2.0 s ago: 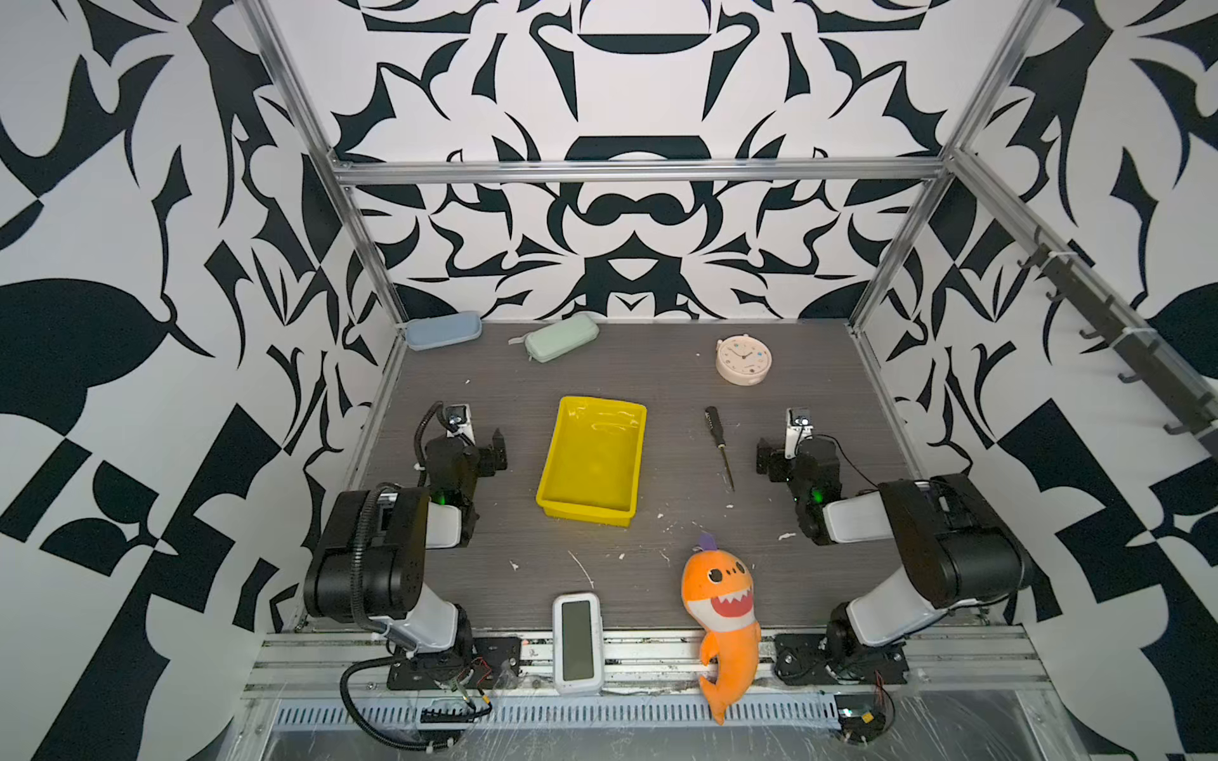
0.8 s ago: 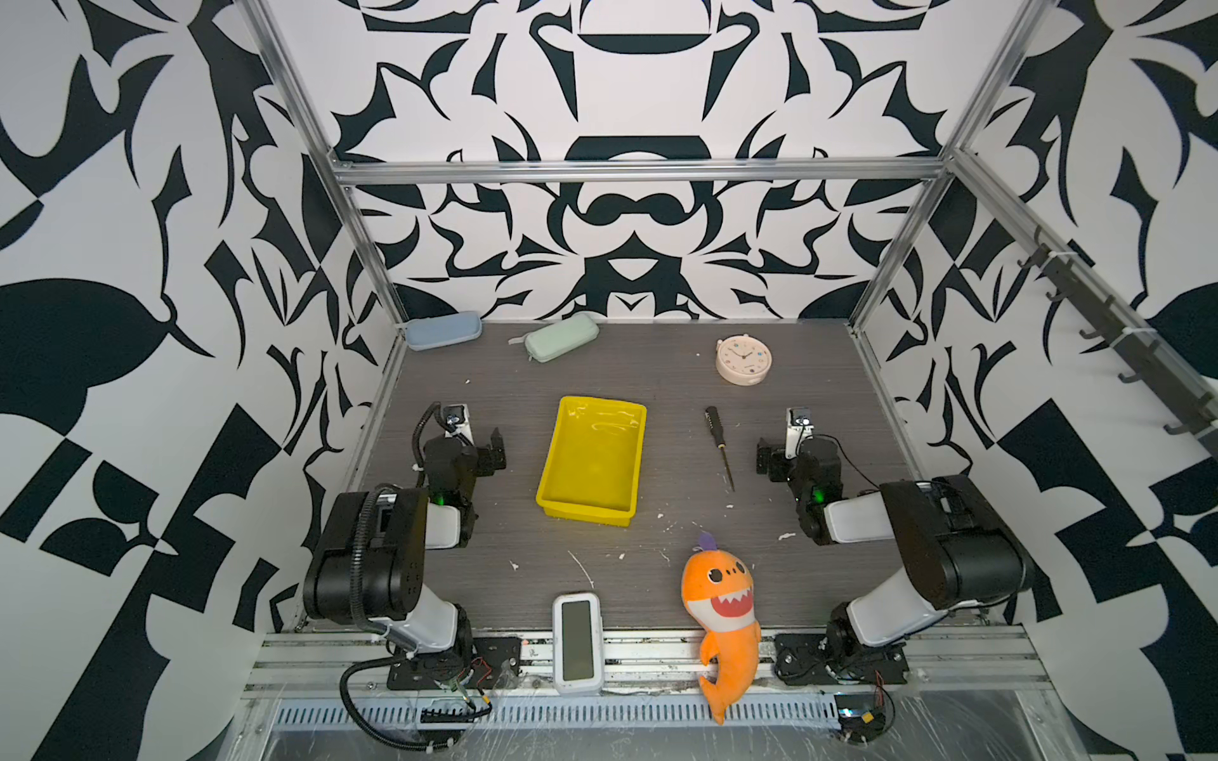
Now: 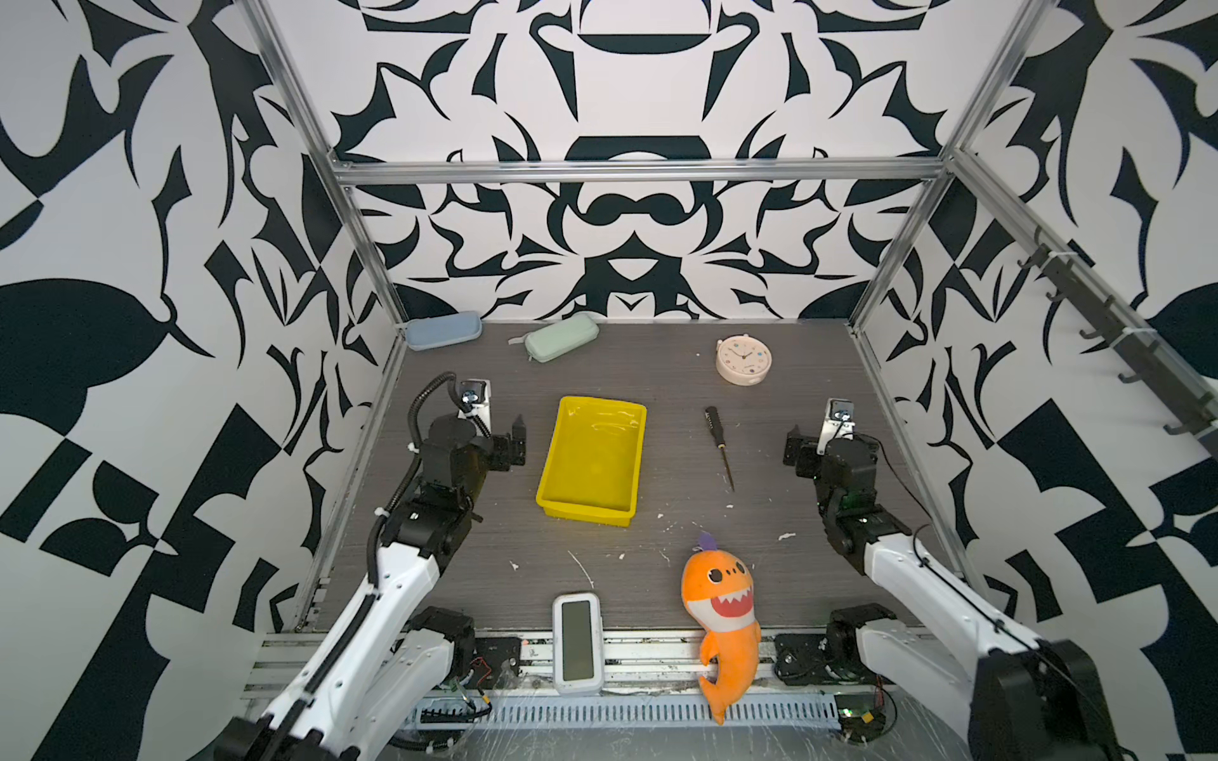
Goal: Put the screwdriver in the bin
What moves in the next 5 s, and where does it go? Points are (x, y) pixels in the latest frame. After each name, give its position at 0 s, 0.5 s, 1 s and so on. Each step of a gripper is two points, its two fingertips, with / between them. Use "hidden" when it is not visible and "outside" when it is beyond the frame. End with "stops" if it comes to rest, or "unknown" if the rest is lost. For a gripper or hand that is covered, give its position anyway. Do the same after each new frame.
black-handled screwdriver: (719, 441) (719, 441) (719, 441) (719, 441) (719, 441) (719, 441) (719, 441) (716, 443) (719, 445) (657, 433) (597, 455)
left gripper: (455, 415)/(520, 415) (462, 470)/(512, 459) (457, 487)/(500, 476) (455, 492)/(487, 481) stops
right gripper: (792, 426)/(856, 426) (813, 457)/(867, 460) (825, 470)/(871, 474) (780, 460)/(815, 466) (718, 402)/(751, 411) (702, 406)/(733, 411) (705, 414)/(728, 416) (709, 420)/(725, 422) (710, 422)/(727, 422) (653, 408)/(669, 411) (599, 428)/(614, 434)

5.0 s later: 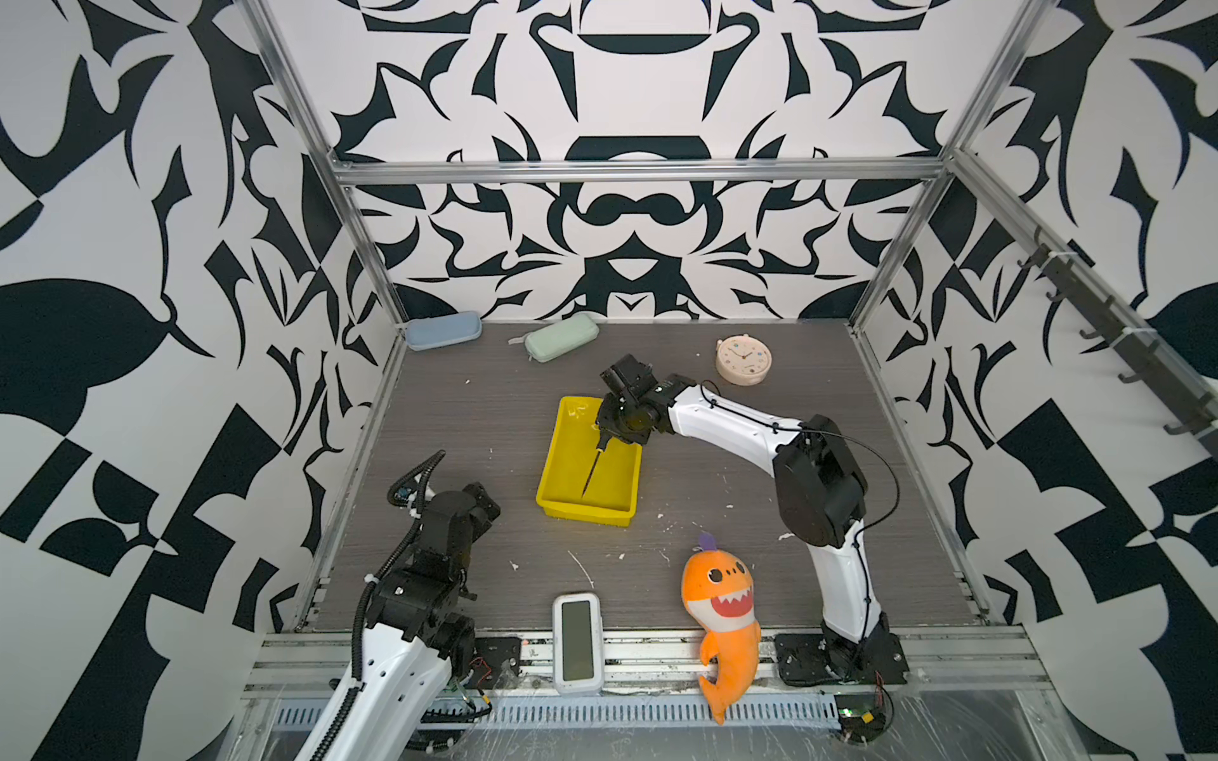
left gripper: (455, 495)/(480, 485) (455, 495)/(480, 485) (455, 495)/(480, 485) (462, 496)/(490, 489) (492, 474)/(524, 472) (540, 450)/(566, 458) (550, 450)/(576, 461) (502, 474)/(527, 485) (494, 495)/(521, 496) (499, 495)/(523, 498) (482, 468)/(517, 465)
right gripper: (599, 428)/(615, 434) (588, 432)/(603, 438) (584, 434)/(605, 441) (591, 429)/(626, 436) (678, 444)/(721, 442) (741, 480)/(799, 478) (747, 477)/(807, 472) (752, 481)/(809, 460) (757, 457)/(813, 449) (767, 439)/(820, 438) (767, 439)/(820, 438)

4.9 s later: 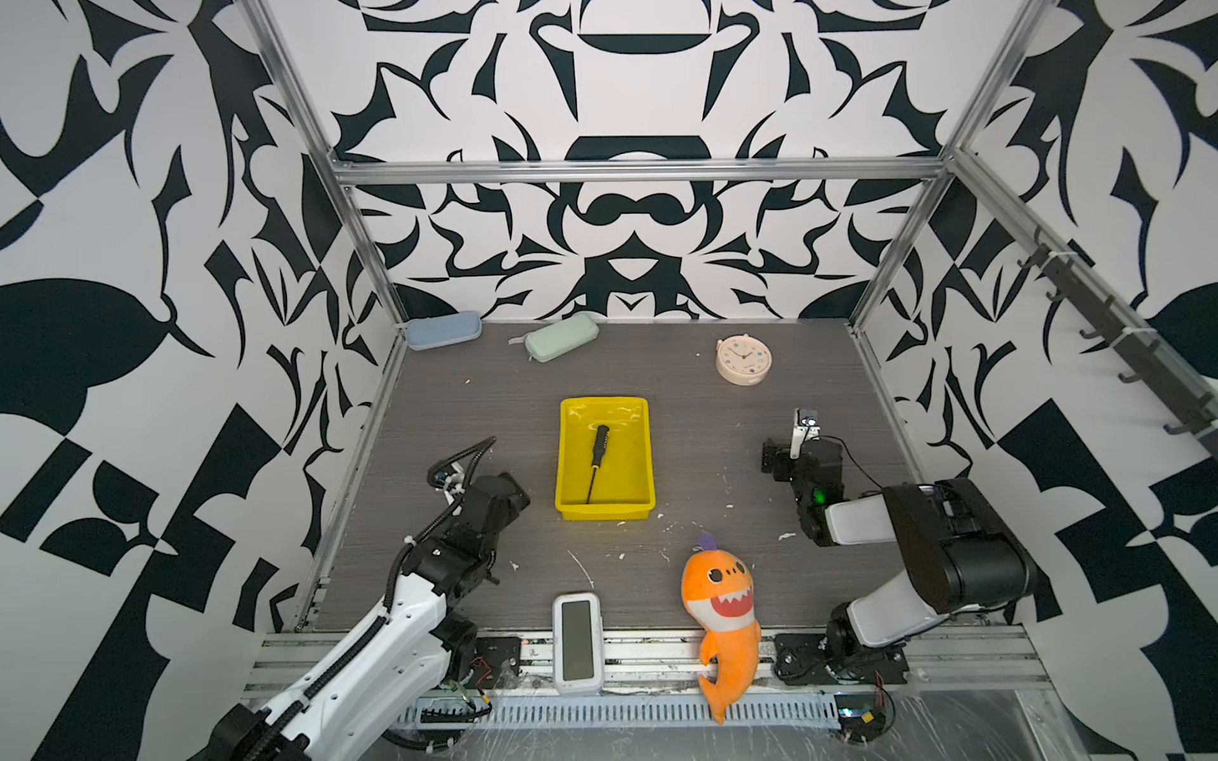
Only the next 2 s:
left gripper: (485, 479)/(514, 476) (470, 422)/(531, 422) (442, 430)/(495, 425) stops

